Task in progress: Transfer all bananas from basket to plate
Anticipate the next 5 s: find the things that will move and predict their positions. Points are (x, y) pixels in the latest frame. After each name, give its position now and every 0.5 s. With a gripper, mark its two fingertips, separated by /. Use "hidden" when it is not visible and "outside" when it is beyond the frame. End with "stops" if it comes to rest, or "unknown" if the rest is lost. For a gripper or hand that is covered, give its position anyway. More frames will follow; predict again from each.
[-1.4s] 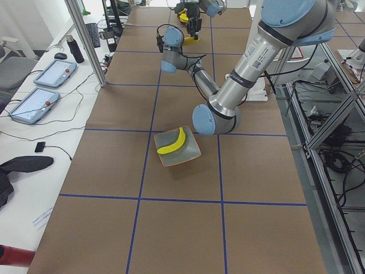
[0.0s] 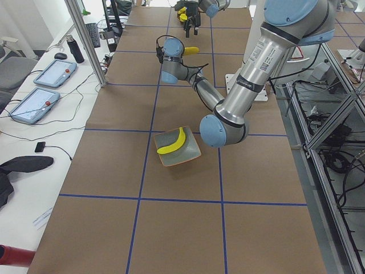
yellow banana 2: (184, 51) (180, 73) (177, 94) (173, 115) (173, 126) (172, 135) (173, 136) (174, 137) (175, 139) stops
robot's left gripper: (180, 58)/(178, 51) (172, 82)/(169, 75) (170, 106)/(166, 99) (171, 123)/(167, 116) (169, 136)/(165, 129) (168, 142)/(164, 135) (168, 143)/(164, 136) (169, 147)/(161, 133) (167, 144)/(160, 129) (151, 144)/(145, 126) (134, 160)/(134, 141)
robot's right gripper: (195, 36)/(187, 38) (191, 34)/(185, 35) (189, 33)/(184, 34) (185, 33)/(182, 33) (184, 33)/(181, 33) (184, 32)/(181, 32) (183, 32)/(181, 31) (183, 32)/(181, 31) (181, 30)/(180, 29) (176, 21)/(176, 19) (173, 15)/(173, 11)

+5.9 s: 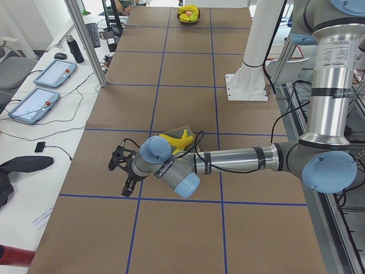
robot's left gripper: (125, 190)/(133, 171) (131, 196)/(139, 176) (135, 195)/(143, 176) (135, 195)/(143, 175) (135, 194)/(143, 175) (137, 195)/(145, 175) stops
robot's right gripper: (179, 6)/(178, 1) (183, 5)/outside (184, 7)/(184, 2) (183, 10)/(184, 6) (184, 12)/(184, 7) (183, 12)/(183, 7) (183, 9)/(183, 5) (183, 8)/(183, 4) (184, 9)/(184, 5) (185, 11)/(185, 7) (184, 10)/(184, 8)

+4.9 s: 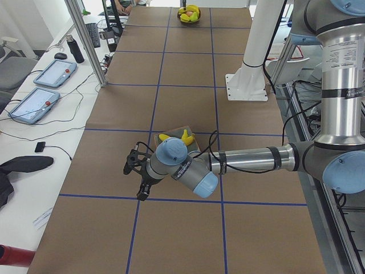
yellow banana 3: (190, 11) (188, 9) (187, 5) (185, 1) (181, 2) (177, 9) (176, 17) (178, 26) (180, 34) (181, 40) (180, 43)
robot's left gripper: (139, 195)/(146, 174) (139, 194)/(147, 174) (140, 193)/(147, 173) (142, 188)/(146, 167) (140, 167)/(141, 146) (143, 127)/(143, 108) (148, 102)/(149, 85) (159, 74)/(160, 58) (176, 61)/(178, 46) (187, 57)/(191, 41) (191, 53)/(195, 38)
robot's right gripper: (184, 10)/(184, 7) (183, 10)/(182, 8) (181, 4)/(181, 2) outside (174, 1)/outside (169, 9)/(169, 7) (168, 17)/(168, 16) (170, 27)/(170, 25) (173, 36)/(174, 35) (173, 40)/(174, 38) (174, 44)/(175, 42)

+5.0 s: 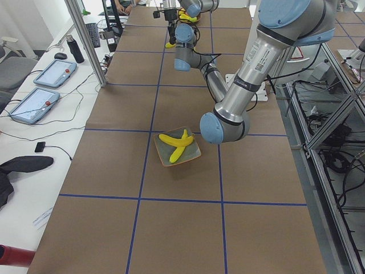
yellow banana 3: (180, 43) (182, 44) (183, 45) (184, 45) (185, 45) (184, 51) (181, 61) (178, 70) (171, 97) (161, 132) (161, 144)
robot's left gripper: (191, 53)/(195, 38) (189, 51)/(193, 36) (190, 50)/(194, 36) (190, 50)/(194, 36) (190, 49)/(194, 37) (193, 47)/(195, 40) (193, 47)/(195, 40) (188, 63)/(189, 56) (177, 98)/(177, 91) (169, 136)/(171, 129) (171, 150)/(173, 143)
robot's right gripper: (174, 44)/(175, 43) (175, 45)/(176, 44) (176, 45)/(177, 45) (178, 45)/(178, 45) (179, 45)/(179, 45) (178, 45)/(179, 45) (177, 41)/(178, 41) (174, 35)/(175, 35) (170, 36)/(173, 35) stops

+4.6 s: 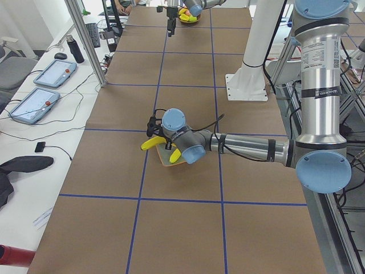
yellow banana 3: (159, 142) (162, 144) (166, 146) (170, 148) stops
robot's left gripper: (169, 142)/(171, 135) (172, 150)/(174, 143) (177, 150)/(179, 143) (178, 151)/(181, 144) (179, 151)/(181, 144) (179, 152)/(182, 143) (178, 154)/(183, 139) (178, 149)/(183, 134) (174, 147)/(179, 131) (161, 141)/(166, 125) (158, 138)/(163, 121)
robot's right gripper: (170, 37)/(172, 35) (169, 37)/(172, 35) (169, 38)/(172, 35) (169, 38)/(172, 35) (169, 38)/(172, 35) (169, 37)/(172, 35) (169, 37)/(172, 35) (169, 38)/(172, 35) (169, 36)/(172, 34) (169, 25)/(172, 22) (176, 12)/(179, 9)

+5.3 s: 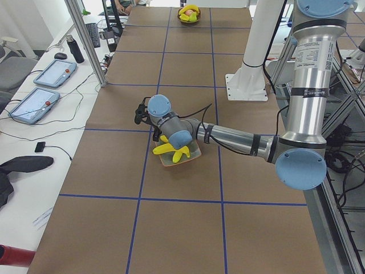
yellow banana 4: (189, 9) (189, 9) (189, 9) (189, 9) (189, 9) (189, 9) (189, 9) (189, 9) (186, 7) (183, 5) (181, 3)
robot's right gripper: (182, 7)/(185, 3) (191, 4)/(194, 1) (196, 6)/(198, 4) (194, 6)/(197, 4) (194, 7)/(196, 5) (193, 7)/(195, 5) (193, 7)/(195, 5) (193, 8)/(195, 6) (193, 9)/(195, 7) (189, 7)/(191, 6) (184, 2)/(185, 1)

